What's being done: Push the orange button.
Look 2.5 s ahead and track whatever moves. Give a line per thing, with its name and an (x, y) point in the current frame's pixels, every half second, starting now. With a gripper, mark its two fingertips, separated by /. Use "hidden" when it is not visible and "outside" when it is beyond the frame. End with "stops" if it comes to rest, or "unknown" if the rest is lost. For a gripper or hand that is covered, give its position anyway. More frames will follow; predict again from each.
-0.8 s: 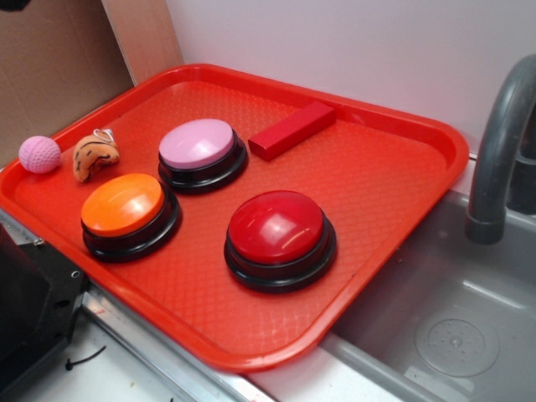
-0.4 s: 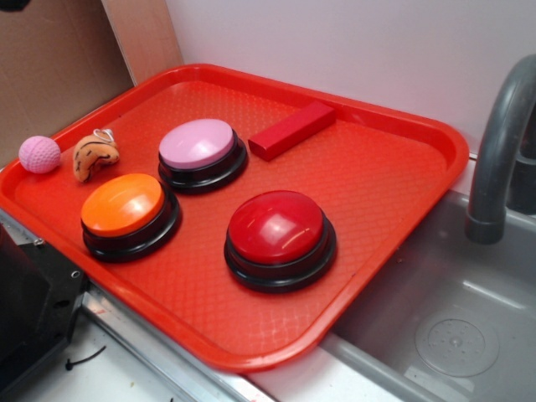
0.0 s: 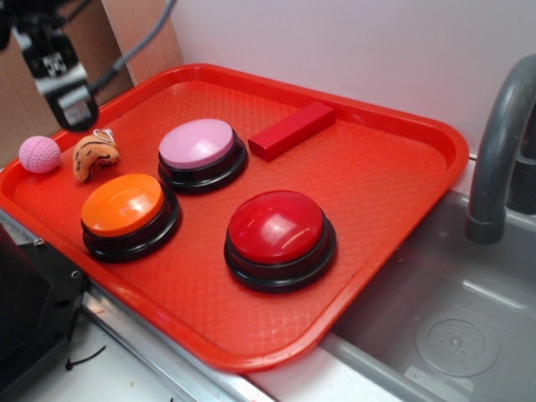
robot's right gripper: (59, 84)/(79, 114) (108, 167)/(123, 201) (132, 178)/(147, 215) (132, 177)/(148, 214) (117, 168)/(133, 204) (113, 150)/(132, 183)

